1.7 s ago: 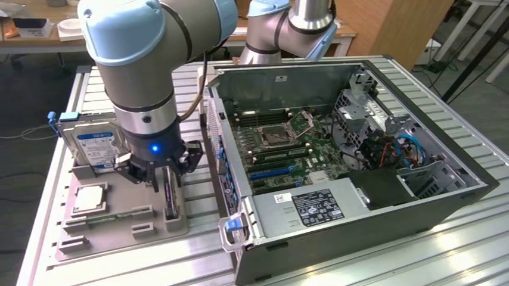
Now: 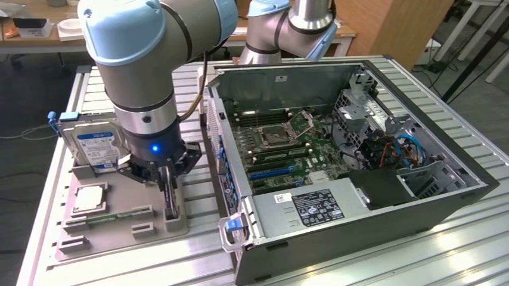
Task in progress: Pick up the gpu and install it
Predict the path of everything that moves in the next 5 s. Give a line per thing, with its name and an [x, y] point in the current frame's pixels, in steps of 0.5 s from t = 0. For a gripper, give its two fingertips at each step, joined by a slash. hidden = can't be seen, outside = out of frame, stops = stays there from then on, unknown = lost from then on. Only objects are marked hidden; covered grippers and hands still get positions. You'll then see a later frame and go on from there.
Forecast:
graphics card: [169, 188] [169, 188] [169, 188] [169, 188] [169, 188] [169, 188] [169, 188] [168, 184] [166, 177] [165, 170] [163, 162]
gripper: [174, 184]/[163, 187] [173, 185]/[164, 187] [173, 185]/[164, 187] [173, 185]/[164, 187] [173, 185]/[164, 187] [173, 185]/[164, 187] [173, 185]/[164, 187] [172, 181]/[163, 183] [171, 174]/[161, 176] [170, 167]/[160, 168] [168, 159]/[158, 161]

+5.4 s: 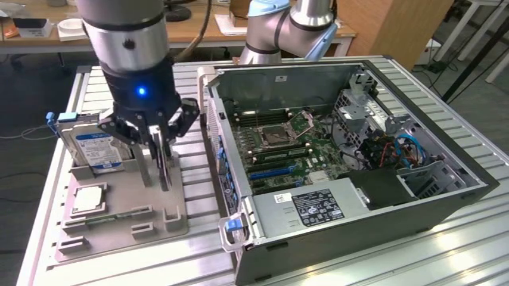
graphics card: [161, 156] [160, 147] [158, 136] [156, 124] [154, 115] [153, 106] [151, 97] [150, 88] [166, 86] [186, 84] [207, 83]
gripper: [167, 152]/[156, 154] [165, 142]/[154, 144] [163, 132]/[151, 134] [160, 119]/[148, 121] [158, 107]/[145, 108] [155, 93]/[142, 95] [154, 86]/[140, 88] [155, 86]/[141, 87] [176, 85]/[162, 86] [193, 84]/[181, 85] [210, 83]/[198, 84]

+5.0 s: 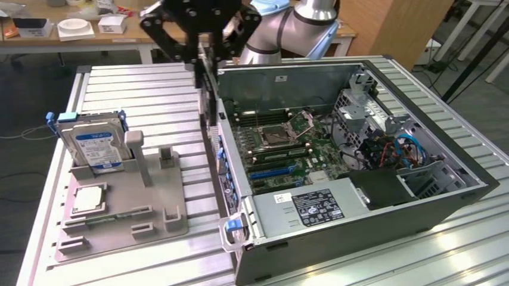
graphics card: [207, 83] [225, 82] [243, 81] [256, 80] [270, 79] [284, 78] [297, 77] [311, 76] [322, 75] [328, 74] [330, 74]
gripper: [210, 83]/[198, 84] [227, 82]/[215, 83] [243, 81]/[231, 83] [258, 81]/[247, 82] [273, 80]/[262, 81] [287, 79]/[277, 81] [301, 79]/[291, 80] [314, 78]/[304, 79] [327, 78]/[317, 79] [335, 77]/[327, 78] [336, 77]/[327, 78]

